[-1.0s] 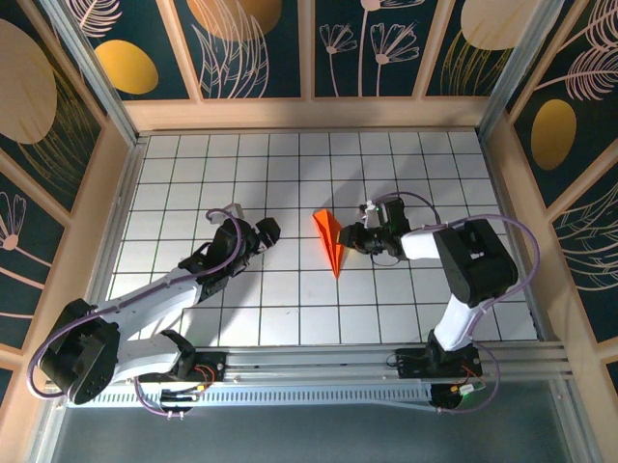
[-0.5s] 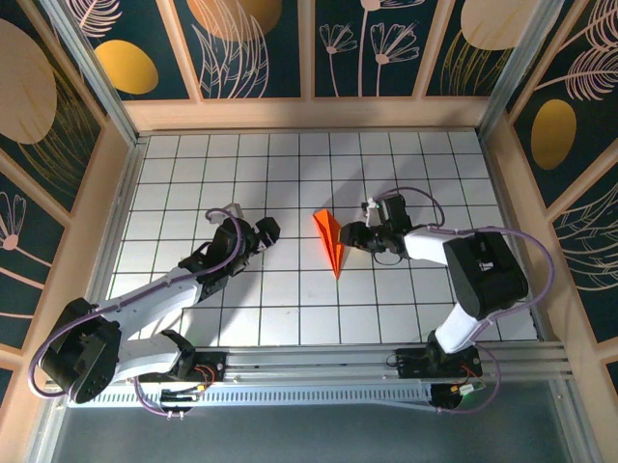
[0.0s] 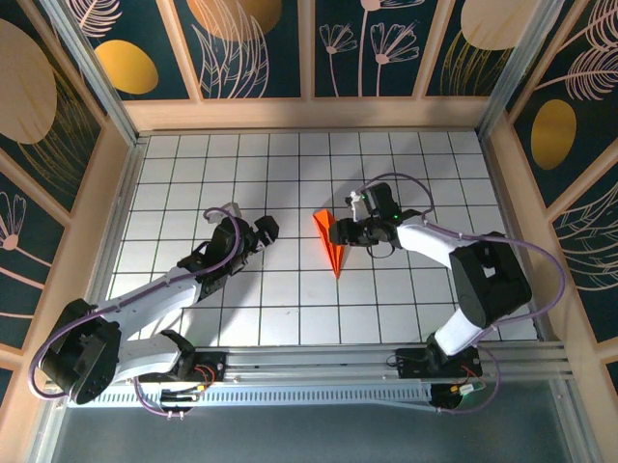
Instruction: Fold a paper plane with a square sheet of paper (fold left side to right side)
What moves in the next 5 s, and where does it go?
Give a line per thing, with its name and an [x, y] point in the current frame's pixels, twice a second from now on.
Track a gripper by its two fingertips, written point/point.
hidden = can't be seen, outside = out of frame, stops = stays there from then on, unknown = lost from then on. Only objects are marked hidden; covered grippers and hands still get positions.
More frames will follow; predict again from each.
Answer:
orange paper plane: [330, 239] [330, 239] [330, 239] [331, 239] [330, 239] [331, 234] [338, 205] [351, 181] [350, 193] stops
robot's left gripper: [246, 235]/[270, 222] [245, 234]/[269, 221] [245, 234]/[269, 221] [245, 235]/[269, 222] [244, 237]/[269, 224] [240, 235]/[266, 222] [228, 228]/[258, 216] [213, 217]/[246, 207] [211, 222]/[244, 211] [212, 223]/[246, 213] [202, 221]/[238, 211]
robot's right gripper: [330, 238]/[343, 238] [328, 246]/[339, 246] [329, 247]/[336, 247] [328, 251]/[332, 251] [328, 253]/[329, 253] [329, 250]/[329, 250] [332, 233]/[332, 233] [350, 190]/[350, 191] [348, 202]/[348, 202] [346, 205]/[349, 205] [340, 204]/[352, 205]

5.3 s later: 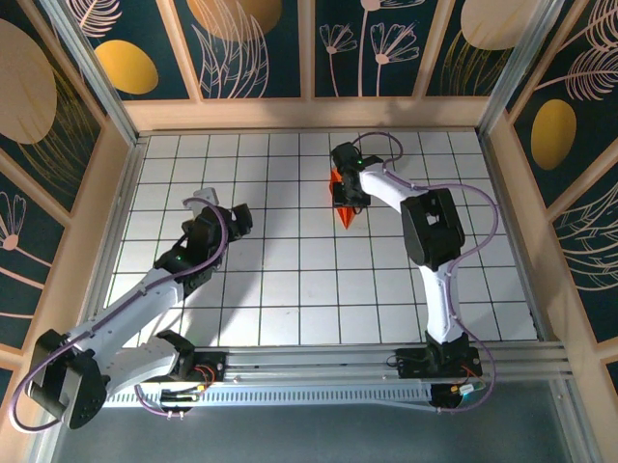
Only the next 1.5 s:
robot's left gripper: [203, 218]/[238, 208] [178, 215]/[208, 198] [145, 222]/[176, 203] [144, 223]/[177, 208]
robot's right gripper: [340, 204]/[354, 204] [351, 201]/[375, 202] [422, 200]/[456, 211] [418, 211]/[450, 218]

